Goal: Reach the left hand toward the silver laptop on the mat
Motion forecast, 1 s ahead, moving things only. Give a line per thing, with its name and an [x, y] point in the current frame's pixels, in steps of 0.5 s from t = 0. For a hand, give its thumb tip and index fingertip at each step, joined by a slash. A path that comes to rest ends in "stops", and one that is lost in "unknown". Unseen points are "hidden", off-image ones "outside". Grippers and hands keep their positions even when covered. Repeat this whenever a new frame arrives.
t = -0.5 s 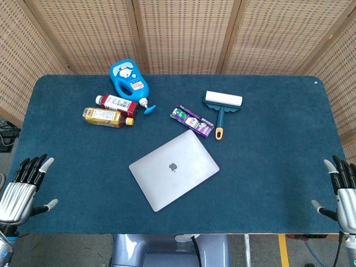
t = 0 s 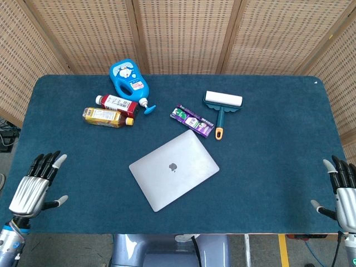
left robot hand: [67, 197]/[66, 155] [117, 175]/[133, 155] [153, 188]/[170, 166]
right robot hand: [311, 201]/[324, 160] [317, 198]/[330, 158] [318, 197]/[332, 157]

